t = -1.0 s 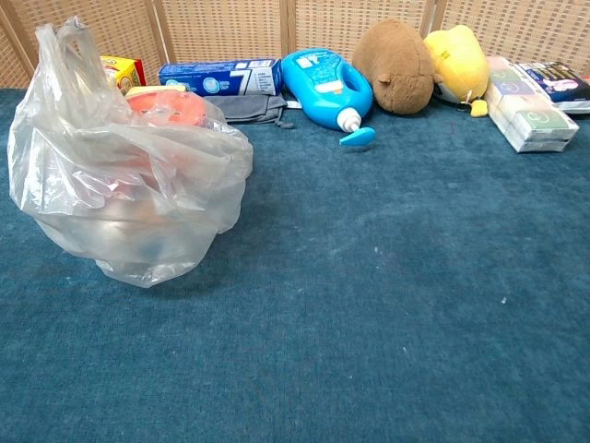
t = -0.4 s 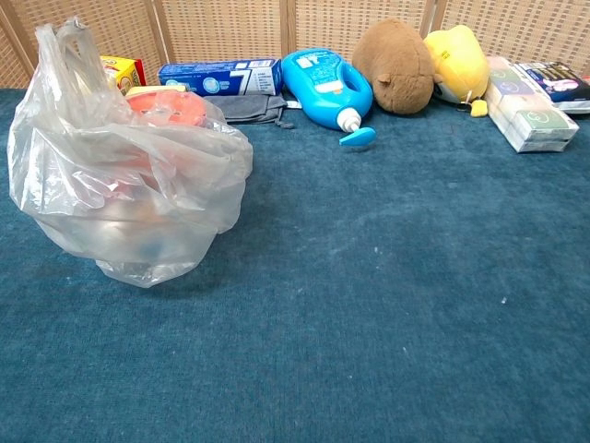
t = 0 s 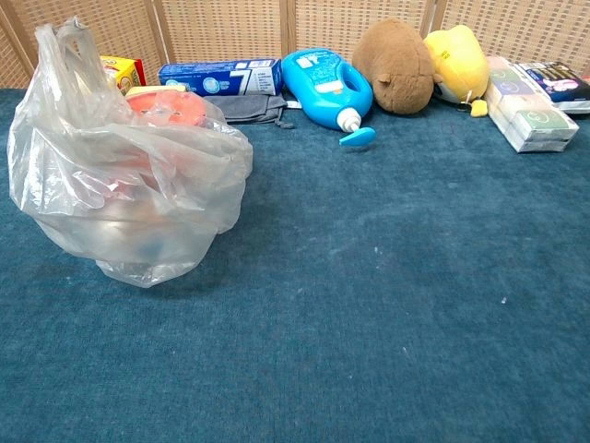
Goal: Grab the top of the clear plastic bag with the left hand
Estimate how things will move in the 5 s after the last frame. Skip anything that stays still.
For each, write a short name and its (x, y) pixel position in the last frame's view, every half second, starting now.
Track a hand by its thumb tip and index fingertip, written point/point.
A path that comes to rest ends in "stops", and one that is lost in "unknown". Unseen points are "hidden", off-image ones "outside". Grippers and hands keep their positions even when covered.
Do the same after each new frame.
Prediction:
clear plastic bag with groceries: (128, 170) (128, 170) (128, 170) (128, 170) (128, 170) (130, 170) (134, 168) (141, 163) (140, 156) (133, 134) (123, 108)
left five-fingered robot hand: outside outside outside (10, 25)/(19, 63) (41, 52)/(56, 62) (76, 40)/(96, 44) (119, 25)/(145, 31) (158, 0)/(180, 4) (150, 0)/(168, 0) outside outside

